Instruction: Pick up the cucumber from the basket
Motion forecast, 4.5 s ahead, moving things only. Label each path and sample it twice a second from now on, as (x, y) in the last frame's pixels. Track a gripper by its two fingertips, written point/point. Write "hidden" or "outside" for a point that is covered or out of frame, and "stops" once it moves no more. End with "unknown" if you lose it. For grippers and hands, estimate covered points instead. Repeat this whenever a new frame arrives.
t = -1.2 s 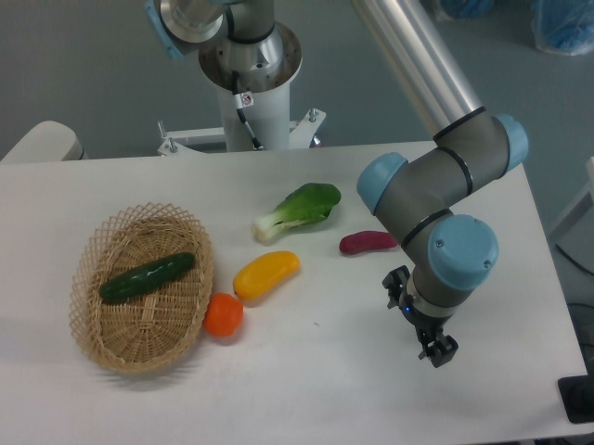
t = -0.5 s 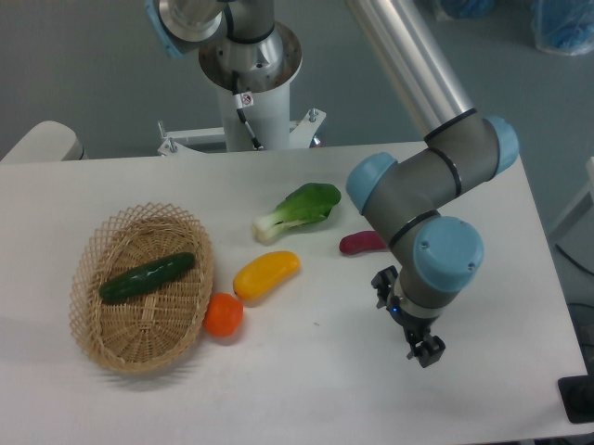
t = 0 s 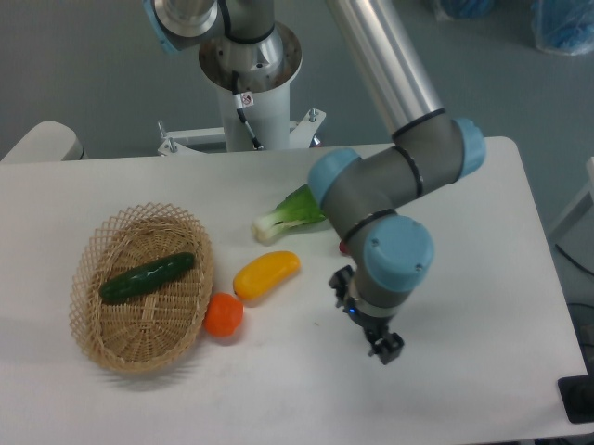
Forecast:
dark green cucumber: (147, 278) (147, 278) (147, 278) (147, 278) (147, 279) (149, 285) (184, 300) (257, 322) (340, 333) (383, 349)
gripper: (377, 352)/(345, 307) (290, 332)/(260, 287) (207, 276)/(183, 235) (166, 295)/(140, 258) (167, 291)/(140, 259) (153, 280)/(151, 279) (178, 295)/(176, 293) (271, 317)/(269, 315) (353, 328)/(351, 326) (402, 348)/(400, 346)

